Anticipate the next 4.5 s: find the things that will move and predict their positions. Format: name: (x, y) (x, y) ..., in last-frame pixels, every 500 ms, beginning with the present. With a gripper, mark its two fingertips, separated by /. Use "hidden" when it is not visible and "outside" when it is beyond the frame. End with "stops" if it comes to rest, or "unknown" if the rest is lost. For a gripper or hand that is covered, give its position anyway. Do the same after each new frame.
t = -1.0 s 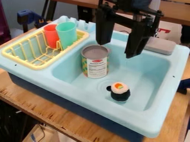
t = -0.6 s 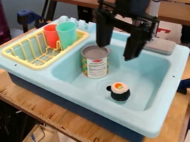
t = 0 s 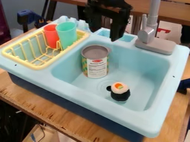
toy food can with grey lid: (95, 61) (95, 61) (95, 61) (95, 61) (95, 61) (94, 62) (90, 68) (87, 73) (85, 78) (84, 82)
black robot gripper: (95, 31)/(116, 40) (105, 34)/(125, 42) (98, 37)/(117, 44) (94, 41)/(112, 47) (95, 41)/(113, 47) (95, 43)/(114, 48) (92, 51)/(111, 57) (88, 57)/(109, 63) (87, 54)/(108, 59) (85, 50)/(107, 56)

